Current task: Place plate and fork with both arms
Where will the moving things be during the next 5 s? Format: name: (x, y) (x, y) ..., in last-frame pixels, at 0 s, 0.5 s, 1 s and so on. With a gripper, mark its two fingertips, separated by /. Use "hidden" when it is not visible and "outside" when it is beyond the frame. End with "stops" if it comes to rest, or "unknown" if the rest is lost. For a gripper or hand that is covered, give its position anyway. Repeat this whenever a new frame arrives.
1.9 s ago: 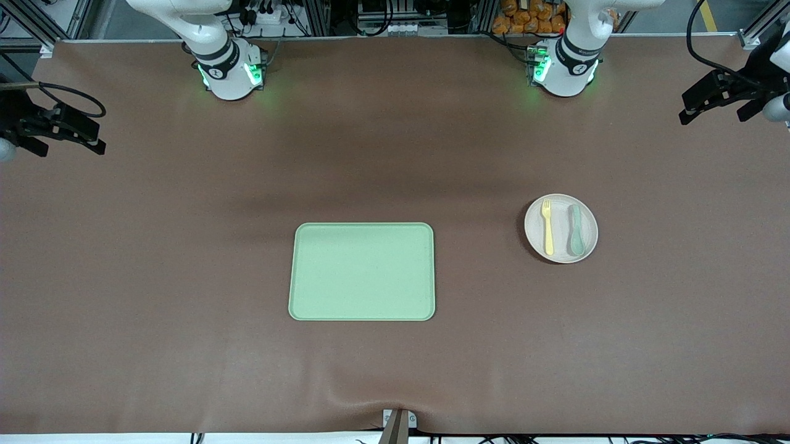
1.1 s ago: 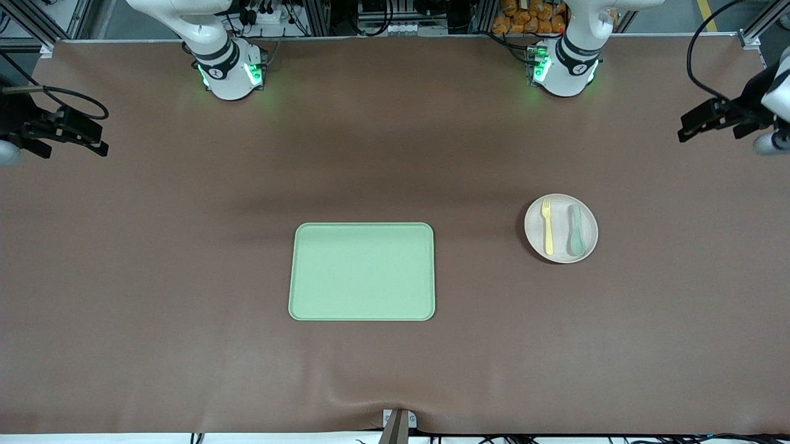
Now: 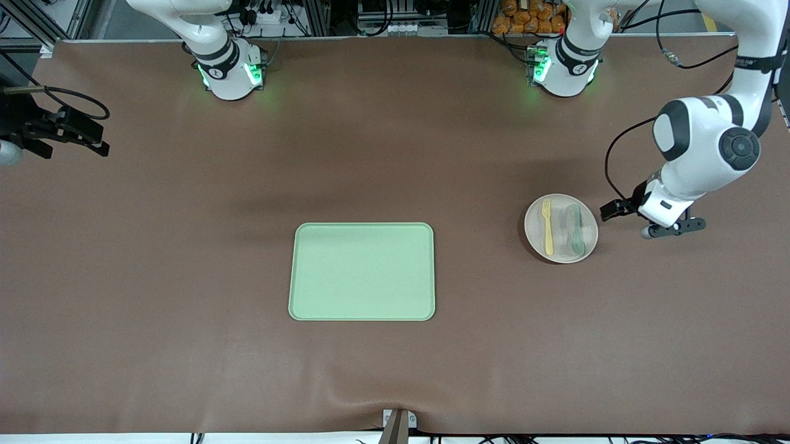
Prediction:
round beige plate: (562, 228) (562, 228) (562, 228) (561, 231) (547, 241) (511, 249) (464, 252) (418, 259) (384, 263) (378, 260) (376, 259)
yellow fork: (548, 227) (548, 227) (548, 227) (550, 229) (537, 241) (501, 248) (455, 251) (409, 257) (375, 261) (371, 259) (368, 258)
pale green spoon: (576, 231) (576, 231) (576, 231) (577, 232) (565, 240) (530, 249) (483, 254) (436, 261) (401, 265) (396, 263) (393, 263)
robot's left gripper: (605, 219)/(637, 213) (594, 224)/(616, 219) (588, 227)/(604, 223) (589, 225)/(594, 223) (580, 230)/(582, 229) (545, 240)/(546, 240) (488, 241)/(489, 240) (427, 248)/(429, 247) (417, 258)/(418, 258) (411, 257)/(412, 257) (408, 256)/(410, 256)

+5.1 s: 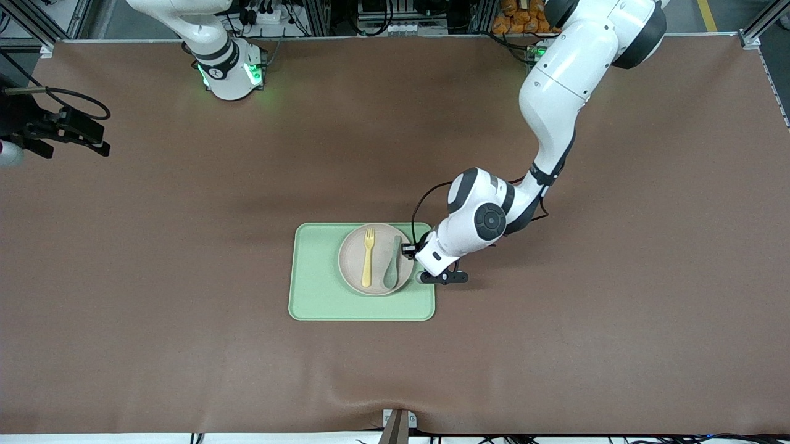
robot's left gripper: (408, 256)/(410, 256) (400, 264)/(417, 264) (435, 259)/(470, 255) (561, 230)/(601, 221) (691, 195)/(733, 187) (689, 190)/(731, 184) (691, 187)/(735, 181) (688, 186)/(731, 181) (679, 184)/(723, 180) stops
robot's right gripper: (53, 153)/(106, 151) (54, 153)/(107, 151) (66, 157)/(118, 154) (124, 185)/(172, 176) (179, 221)/(225, 213) (262, 243)/(305, 239) (322, 262)/(361, 258) (345, 264)/(378, 260) (344, 265)/(371, 263) stops

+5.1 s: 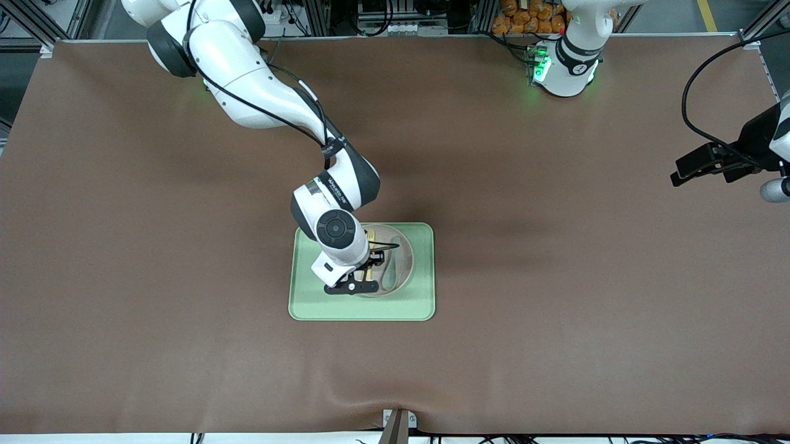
yellow fork: (368, 258) (368, 258) (368, 258) (364, 259) (344, 267) (326, 274) (323, 273) stops
robot's left gripper: (675, 182)/(723, 178) (678, 180)/(726, 176) (681, 179)/(729, 174) (681, 179)/(729, 174) (680, 178)/(728, 173) (679, 176)/(727, 172) (680, 176)/(728, 171) (680, 175)/(728, 170) (680, 174)/(728, 170) (686, 155)/(738, 149) (683, 151)/(735, 146)
robot's right gripper: (350, 266)/(368, 265) (354, 265)/(369, 264) (354, 264)/(371, 263) (360, 262)/(366, 262) (357, 263)/(363, 263) (318, 279)/(324, 279) (306, 281)/(312, 281) (314, 277)/(322, 276) (296, 278)/(327, 277) (247, 284)/(283, 286) (185, 264)/(223, 267)

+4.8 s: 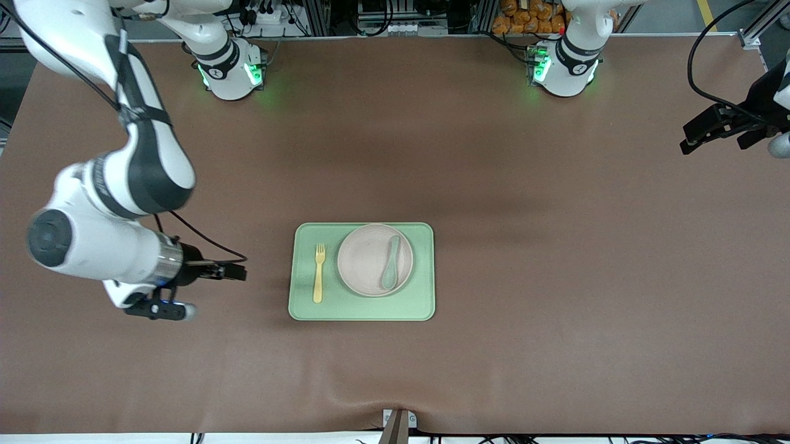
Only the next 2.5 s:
robot's right gripper: (207, 273)/(243, 276) (146, 224)/(189, 226) (108, 170)/(153, 174) (96, 149)/(145, 153) (72, 157)/(124, 157) (61, 158)/(114, 158)

